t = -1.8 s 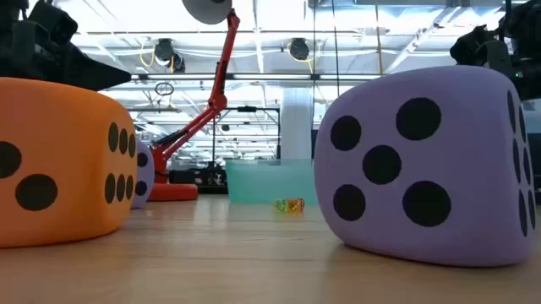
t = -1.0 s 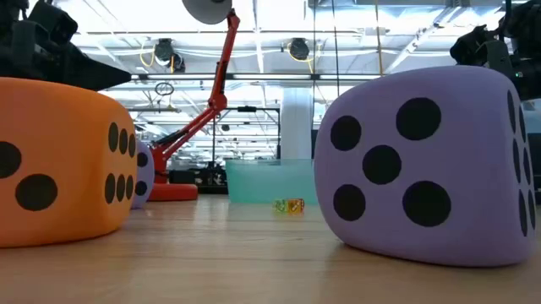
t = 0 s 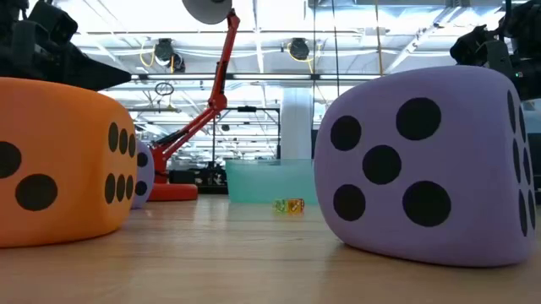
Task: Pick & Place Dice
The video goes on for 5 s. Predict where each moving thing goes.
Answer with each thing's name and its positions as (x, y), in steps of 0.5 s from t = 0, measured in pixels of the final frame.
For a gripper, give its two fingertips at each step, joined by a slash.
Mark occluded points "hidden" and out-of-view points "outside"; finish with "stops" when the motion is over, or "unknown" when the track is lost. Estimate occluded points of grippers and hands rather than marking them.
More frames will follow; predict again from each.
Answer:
robot's left gripper: (130, 77)/(128, 76) (130, 77)/(128, 76) (130, 77)/(128, 76) (130, 77)/(128, 76) (130, 77)/(128, 76) (130, 77)/(128, 76) (131, 48)/(129, 46) (128, 36)/(127, 34) (133, 76)/(133, 74) stops
robot's right gripper: (407, 119)/(407, 119) (407, 119)/(407, 119) (407, 119)/(407, 119) (407, 119)/(407, 119) (407, 119)/(407, 119) (407, 119)/(407, 119) (406, 113)/(406, 113) (403, 103)/(403, 103) (400, 105)/(400, 105) (401, 105)/(401, 105) (394, 92)/(394, 92)

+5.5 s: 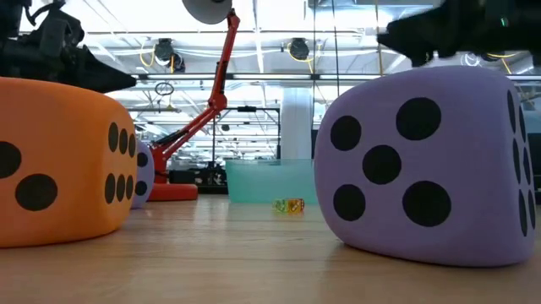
robot's right gripper: (381, 25)/(373, 37) (385, 22)/(368, 40) (420, 63)/(388, 87) (450, 117)/(410, 127) (460, 128)/(413, 134) (456, 109)/(409, 123) (468, 122)/(417, 134) (471, 146)/(417, 158) (442, 120)/(399, 135) (429, 122)/(388, 129) (434, 135)/(397, 139)

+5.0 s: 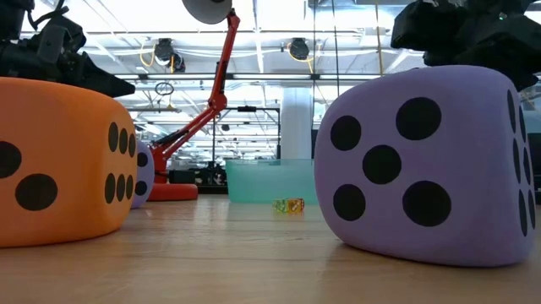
robot's right gripper: (434, 135)/(397, 139) (423, 153)/(389, 157) (467, 138)/(404, 141) (462, 127)/(396, 128) (456, 138)/(395, 144) (460, 143)/(418, 147) (448, 94)/(386, 100) (444, 70)/(385, 100) (425, 69)/(389, 100) (434, 79)/(424, 102) (435, 109)/(432, 127)

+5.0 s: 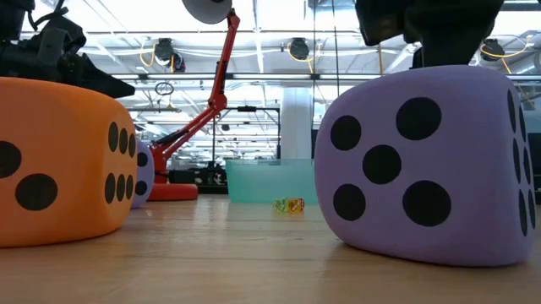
red foam die: hidden hidden hidden hidden hidden (348, 84) (342, 116) (341, 143) (344, 149) hidden hidden
robot's left gripper: (134, 91)/(134, 89) (134, 91)/(134, 89) (134, 90)/(134, 89) (134, 90)/(134, 89) (134, 90)/(134, 89) (134, 90)/(134, 89) (134, 90)/(134, 89) (135, 90)/(134, 88) (135, 90)/(134, 88) (135, 87)/(134, 86) (185, 48)/(185, 48)
robot's right gripper: (435, 109)/(432, 127) (441, 101)/(433, 127) (451, 114)/(439, 138) (447, 140)/(430, 163) (440, 163)/(416, 175) (386, 100)/(378, 121) (332, 92)/(332, 96) (341, 146)/(338, 144) (346, 143)/(344, 139) (350, 143)/(345, 141) (351, 142)/(342, 138)

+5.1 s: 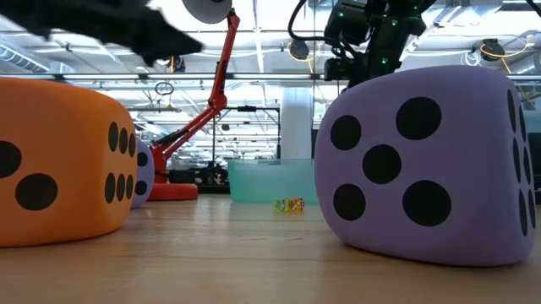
red foam die: hidden (338, 141) (329, 137) (323, 134) hidden (325, 176) stops
robot's left gripper: (206, 47)/(206, 47) (292, 82)/(292, 82) (317, 85)/(317, 85) (313, 122)/(313, 122) (302, 88)/(302, 88) (198, 32)/(198, 32) (170, 86)/(170, 86) (171, 78)/(171, 78) (171, 78)/(171, 77) (171, 78)/(171, 78) (170, 85)/(170, 84)
robot's right gripper: (351, 142)/(342, 138) (341, 135)/(333, 133) (331, 129)/(323, 128) (325, 124)/(319, 124) (329, 110)/(326, 111) (350, 36)/(339, 60) (370, 52)/(356, 74) (385, 52)/(368, 70) (378, 49)/(377, 50) (356, 29)/(356, 29) (324, 16)/(324, 17)

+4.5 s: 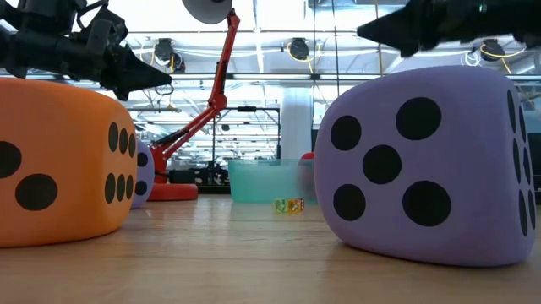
large purple foam die: (428, 165) (428, 165) (428, 165) (428, 165) (428, 165) (428, 165) (411, 153) (426, 163) (422, 165) (377, 156) (389, 163)
robot's right gripper: (356, 29)/(356, 29) (324, 16)/(324, 17) (339, 21)/(333, 58) outside/(340, 50) outside/(340, 54) (470, 10)/(334, 70) (484, 87)/(336, 114) (530, 50)/(341, 88) (475, 70)/(333, 91) (430, 100)/(322, 119) (464, 11)/(327, 59)

